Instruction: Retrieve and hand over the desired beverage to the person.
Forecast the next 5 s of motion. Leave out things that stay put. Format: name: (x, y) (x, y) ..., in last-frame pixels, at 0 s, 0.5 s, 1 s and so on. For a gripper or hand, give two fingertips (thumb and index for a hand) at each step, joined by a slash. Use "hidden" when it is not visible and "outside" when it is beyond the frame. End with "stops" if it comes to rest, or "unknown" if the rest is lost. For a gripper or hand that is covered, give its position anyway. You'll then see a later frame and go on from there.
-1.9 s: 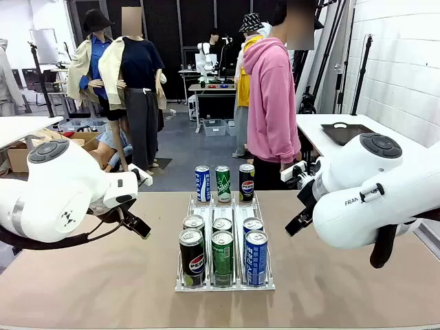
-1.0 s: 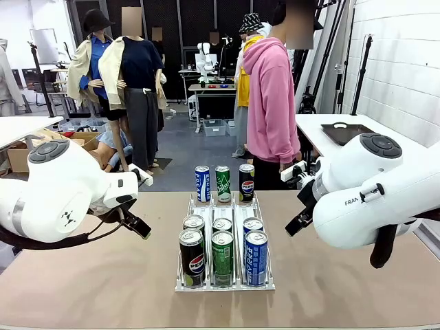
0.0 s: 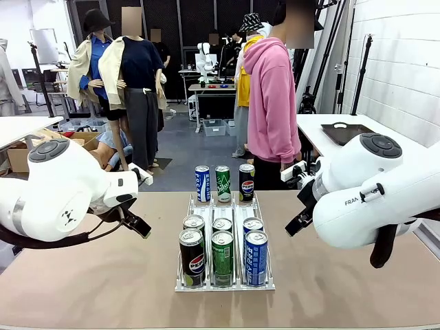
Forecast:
dark brown tray: (351, 135) (351, 135) (351, 135) (354, 135) (354, 130) (341, 122) (304, 122) (258, 132) (236, 145) (228, 153) (224, 156)
hand on the left: (294, 171)/(289, 178) (294, 169)/(289, 175) (302, 163)/(298, 170) (340, 146)/(340, 154) (359, 129)/(361, 139) (334, 117)/(338, 129) (277, 113)/(278, 130) (223, 121)/(218, 137) (200, 134)/(192, 148) (192, 141)/(185, 156) (188, 144)/(180, 159)
hand on the right: outside outside outside outside outside (340, 100)/(339, 111) (325, 99)/(325, 114) (288, 109)/(294, 127) (270, 126)/(276, 144) (265, 137)/(270, 153) (262, 140)/(266, 156)
robot's left gripper: (146, 235)/(125, 222) (138, 221)/(118, 209) (116, 195)/(99, 190) (98, 176)/(83, 185) (49, 166)/(39, 182) (20, 169)/(14, 188) stops
robot's right gripper: (310, 218)/(289, 232) (317, 204)/(295, 217) (335, 189)/(317, 197) (356, 173)/(342, 171) (397, 166)/(391, 153) (431, 175)/(431, 158) stops

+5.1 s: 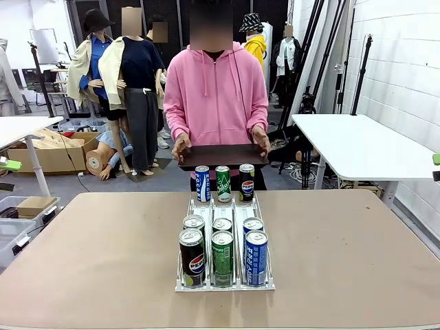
black Pepsi can: (246, 183) (246, 183) (246, 183) (246, 183) (246, 183) (246, 183) (246, 182) (249, 158) (247, 135) stops
hand on the left: (188, 145)/(179, 160) (184, 146)/(179, 159) (183, 149)/(180, 162) (182, 152)/(180, 163) (180, 153)/(179, 163) (178, 155)/(178, 164) (179, 155)/(179, 164) (180, 154)/(180, 164) stops
hand on the right: (261, 141)/(265, 157) (262, 142)/(264, 157) (262, 145)/(263, 160) (252, 154)/(264, 165) (242, 170)/(260, 177) (237, 180)/(256, 186) (237, 181)/(256, 186) (240, 156)/(259, 162) (239, 133)/(258, 138) stops

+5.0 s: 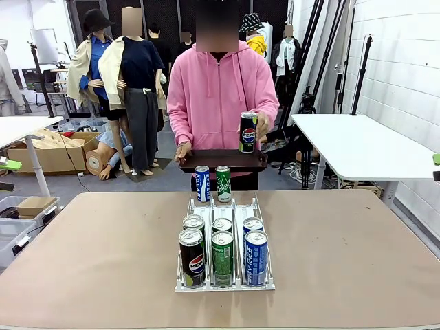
black Pepsi can: (247, 133) (246, 134) (245, 135) (245, 153) (244, 170) (244, 184) stops
hand on the right: (239, 131)/(258, 136) (237, 131)/(256, 138) (236, 133)/(255, 140) (236, 150)/(254, 156) (236, 167)/(254, 172) (239, 177)/(254, 183) (255, 161)/(260, 169) (261, 153)/(261, 164) (263, 151)/(262, 162) (266, 148)/(265, 159) (266, 147)/(265, 158)
robot's left gripper: (19, 168)/(13, 187) (19, 168)/(13, 187) (19, 168)/(13, 187) (19, 168)/(13, 187) (19, 168)/(13, 187) (19, 168)/(13, 187) (22, 167)/(18, 187) (41, 165)/(40, 190) (80, 174)/(74, 200) (118, 180)/(104, 203) (148, 192)/(128, 211)

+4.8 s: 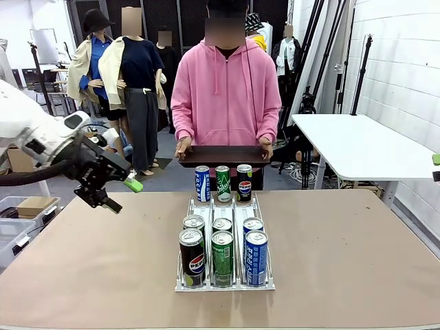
robot's left gripper: (138, 191)/(120, 209) (162, 195)/(140, 212) (180, 203)/(154, 215) (195, 219)/(168, 225) (201, 225)/(174, 229) (200, 223)/(172, 228) (203, 226)/(175, 229) (201, 228)/(172, 227) (208, 237)/(178, 232) (207, 238)/(177, 231) (205, 240)/(176, 233)

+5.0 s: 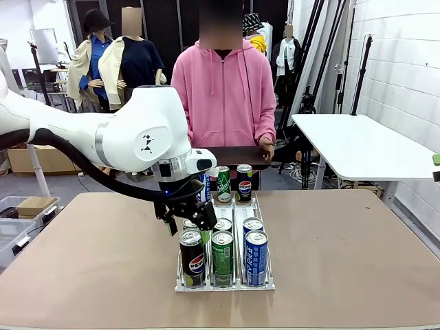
black Pepsi can: (192, 258) (192, 258) (192, 258) (192, 258) (191, 258) (192, 258) (192, 258) (194, 248) (199, 209) (199, 185) (171, 170)
black Pepsi can: (195, 241) (195, 241) (195, 241) hidden hidden hidden hidden hidden (192, 244) (192, 258) (192, 258)
robot's left gripper: (205, 240)/(176, 233) (204, 249)/(174, 241) (204, 249)/(175, 240) (203, 252)/(175, 243) (203, 253)/(181, 246) (202, 253)/(184, 247) (202, 253)/(184, 247) (205, 248)/(186, 241) (210, 206)/(192, 198) (212, 182)/(192, 174) (188, 169)/(168, 161)

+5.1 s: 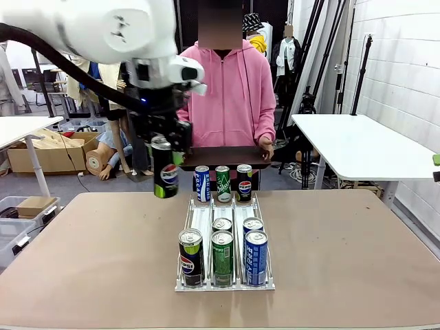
dark brown tray: (224, 157) (224, 157) (224, 157) (224, 157) (224, 157) (224, 157) (225, 151) (229, 146) (230, 156) (224, 182) (219, 198)
black Pepsi can: (164, 167) (104, 175) (85, 173) (66, 172) (63, 171) (63, 171) (63, 171) (63, 171) (63, 171) (65, 172) (77, 172)
hand on the left: outside (182, 151)/(181, 162) (182, 151)/(181, 162) (182, 151)/(181, 162) (182, 151)/(181, 162) (182, 151)/(181, 162) (182, 143)/(181, 154) (180, 133)/(176, 149) (175, 137)/(168, 158) (162, 162)/(154, 186) (151, 179)/(146, 204)
hand on the right: (265, 146)/(266, 159) (266, 146)/(267, 159) (266, 146)/(267, 160) (266, 146)/(267, 160) (266, 146)/(267, 160) (266, 146)/(267, 160) (267, 140)/(268, 152) (274, 130)/(278, 146) (281, 133)/(289, 155) (284, 156)/(293, 184) (285, 171)/(291, 202)
robot's left gripper: (178, 164)/(158, 157) (121, 168)/(100, 163) (79, 167)/(54, 164) (75, 164)/(50, 161) (75, 165)/(50, 162) (75, 165)/(50, 162) (75, 165)/(50, 162) (75, 165)/(50, 162) (75, 165)/(50, 162) (75, 165)/(50, 163) (88, 165)/(63, 164)

